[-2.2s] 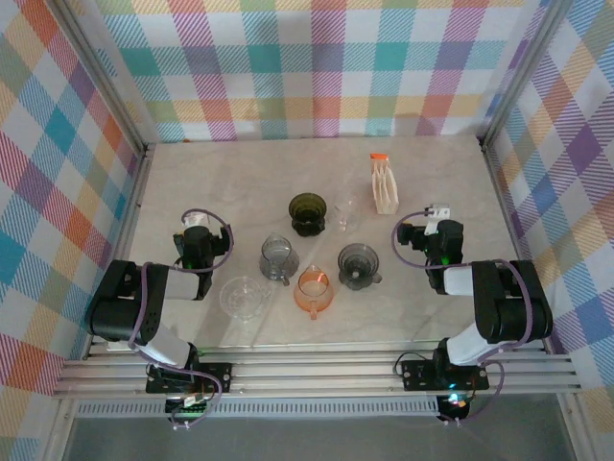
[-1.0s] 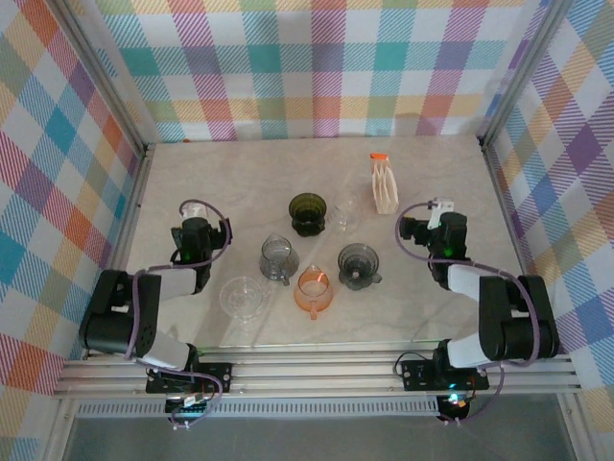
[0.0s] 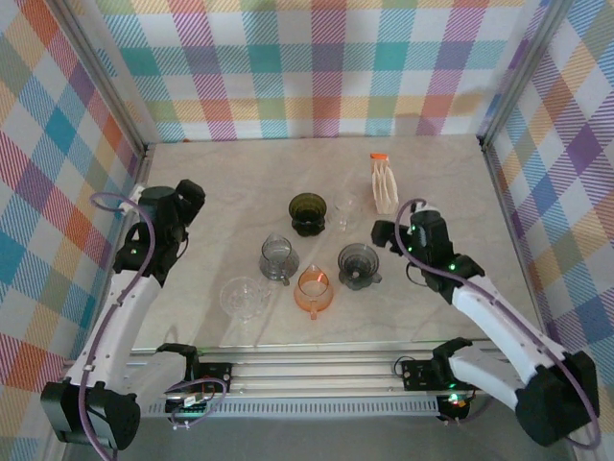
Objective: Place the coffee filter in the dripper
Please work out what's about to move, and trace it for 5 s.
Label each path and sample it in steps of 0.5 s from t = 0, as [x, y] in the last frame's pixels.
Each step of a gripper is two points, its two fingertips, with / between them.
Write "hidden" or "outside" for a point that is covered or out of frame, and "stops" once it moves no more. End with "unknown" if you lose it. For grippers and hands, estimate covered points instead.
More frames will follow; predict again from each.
clear plastic dripper: [244, 298] [244, 298] [244, 298] [244, 298] [243, 299] [242, 300] [248, 298] [265, 293] [283, 287] [298, 281] [309, 276]
robot's left gripper: [171, 219]/[191, 190] [206, 255]/[232, 234] [185, 260]/[215, 237] [170, 257]/[202, 234] [168, 257]/[200, 235] [166, 257]/[198, 235] [165, 258]/[198, 236] [163, 257]/[196, 235] [159, 248]/[190, 225] [223, 254]/[249, 238] [224, 250]/[251, 233]
robot's right gripper: [380, 226]/[412, 234] [317, 301]/[345, 285] [264, 310]/[281, 286] [251, 311]/[268, 285] [250, 312]/[266, 288] [247, 307]/[262, 287] [247, 292]/[256, 282] [246, 286]/[247, 285] [269, 276]/[269, 275] [318, 262]/[319, 262] [322, 262]/[322, 261]

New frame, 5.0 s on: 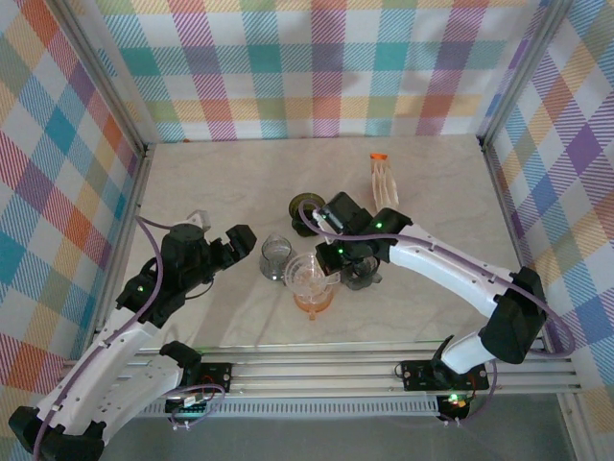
robot's right gripper: [322, 262]/[322, 261] [323, 261]/[324, 261] [325, 267]/[331, 266] [318, 267]/[343, 259] [316, 276]/[340, 268] [310, 276]/[335, 267] [307, 273]/[332, 265] [320, 255]/[348, 247] [375, 196]/[389, 197] [379, 180]/[386, 181] [381, 178]/[385, 178]

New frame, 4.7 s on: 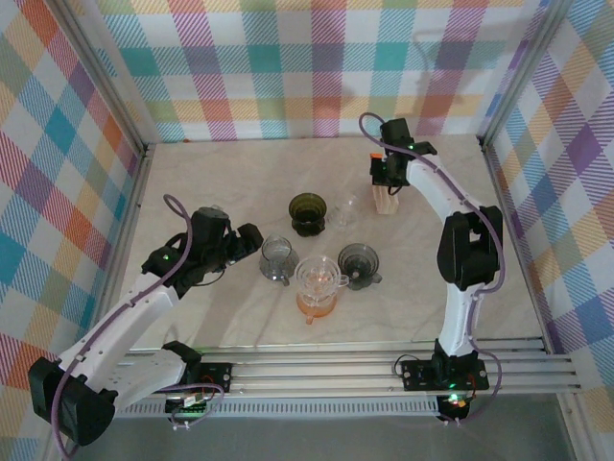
white paper coffee filter: [384, 186] [384, 186] [384, 186] [384, 186] [385, 186] [386, 184] [388, 180] [390, 177] [355, 236] [330, 275] [320, 277]
robot's left gripper: [230, 251]/[256, 236] [230, 250]/[256, 236] [231, 251]/[257, 236] [232, 251]/[258, 236] [232, 252]/[258, 237] [232, 253]/[258, 238] [232, 254]/[258, 240] [230, 253]/[256, 238] [227, 253]/[253, 239] [230, 256]/[256, 242] [241, 254]/[268, 241]
robot's right gripper: [379, 178]/[385, 178] [380, 170]/[385, 170] [378, 167]/[383, 167] [381, 165]/[385, 165] [381, 168]/[386, 169] [383, 167]/[383, 167] [388, 158]/[388, 158] [398, 149]/[398, 149] [357, 204]/[358, 204] [331, 250]/[331, 250] [324, 247]/[325, 247]

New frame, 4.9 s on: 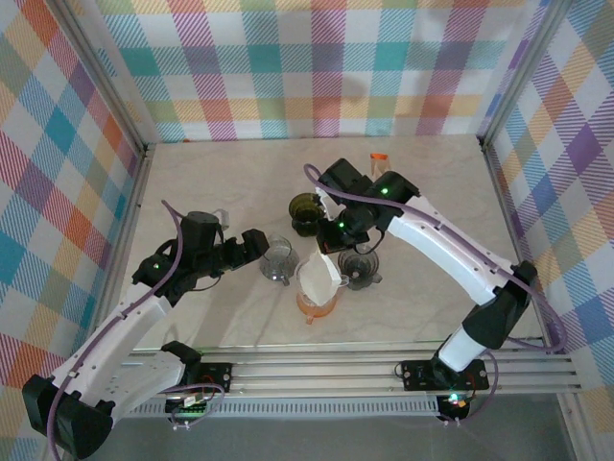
white paper coffee filter: [319, 278] [323, 274] [318, 273] [312, 272] [309, 271] [310, 271] [313, 274] stops
robot's left gripper: [236, 256]/[264, 242] [273, 250]/[292, 245] [294, 268]/[309, 269] [291, 268]/[306, 268] [283, 265]/[300, 266] [281, 265]/[298, 265] [284, 266]/[301, 265] [286, 269]/[299, 269] stops
robot's right gripper: [323, 248]/[324, 247] [327, 246]/[328, 246] [325, 250]/[326, 249] [322, 245]/[346, 238] [312, 258]/[332, 251] [326, 264]/[326, 264] [332, 265]/[332, 265] [332, 265]/[333, 264] [321, 269]/[341, 259] [317, 276]/[337, 266] [320, 283]/[339, 273]

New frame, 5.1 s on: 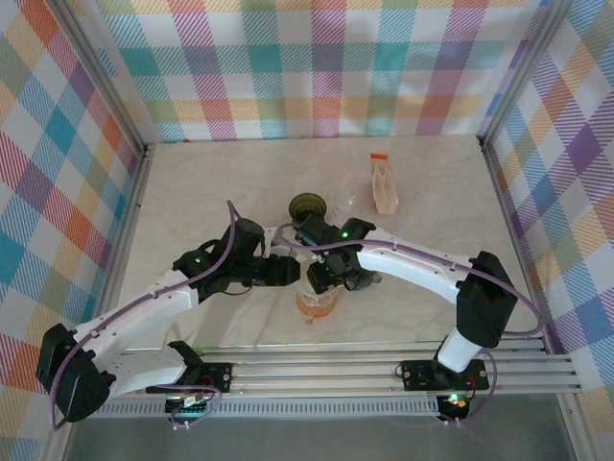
grey glass pitcher: [278, 259] [278, 259] [278, 259] [278, 259] [278, 259] [278, 259] [278, 259] [278, 259] [278, 259] [279, 258] [287, 243]
robot's left gripper: [286, 273]/[300, 273] [285, 274]/[302, 273] [289, 274]/[300, 274] [290, 275]/[300, 274] [290, 275]/[300, 274] [291, 274]/[300, 274] [289, 274]/[302, 274] [285, 271]/[303, 270] [257, 262]/[266, 257] [263, 281]/[268, 277] [274, 268]/[280, 264]
robot's right gripper: [320, 284]/[340, 274] [320, 285]/[340, 275] [320, 285]/[339, 275] [318, 281]/[340, 270] [326, 264]/[349, 254] [336, 272]/[357, 264] [338, 256]/[363, 249] [341, 255]/[365, 248] [355, 260]/[380, 255] [365, 262]/[390, 259] [370, 264]/[395, 262]

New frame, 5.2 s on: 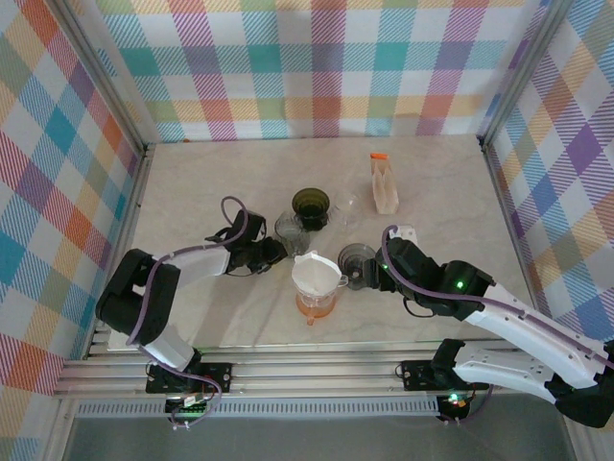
clear plastic dripper: [317, 279] [317, 279] [317, 279] [317, 279] [315, 278] [311, 278] [307, 278] [282, 274] [263, 274] [256, 275] [255, 275]
orange glass carafe: [316, 298] [316, 298] [316, 298] [316, 298] [314, 297] [310, 297] [306, 296] [284, 294] [268, 293] [262, 293] [261, 294]
white paper coffee filter: [316, 274] [316, 274] [316, 274] [316, 274] [314, 273] [309, 273] [305, 272] [280, 270] [261, 269] [254, 269] [253, 270]
smoky grey dripper: [359, 266] [359, 266] [359, 266] [359, 266] [359, 266] [361, 265] [362, 264] [338, 258] [321, 253] [316, 250] [317, 250]
robot's left gripper: [279, 259]/[284, 256] [276, 256]/[283, 251] [240, 261]/[264, 244] [217, 251]/[241, 237] [211, 255]/[236, 240] [210, 256]/[236, 242] [210, 257]/[236, 243] [197, 255]/[224, 242] [192, 257]/[221, 244] stops
robot's right gripper: [371, 265]/[396, 263] [371, 278]/[395, 276] [359, 307]/[376, 306] [350, 305]/[362, 306] [344, 299]/[352, 301] [337, 298]/[344, 299] [326, 297]/[331, 298] [303, 294]/[308, 295] [288, 290]/[294, 290] [279, 286]/[287, 287] [285, 287]/[297, 287]

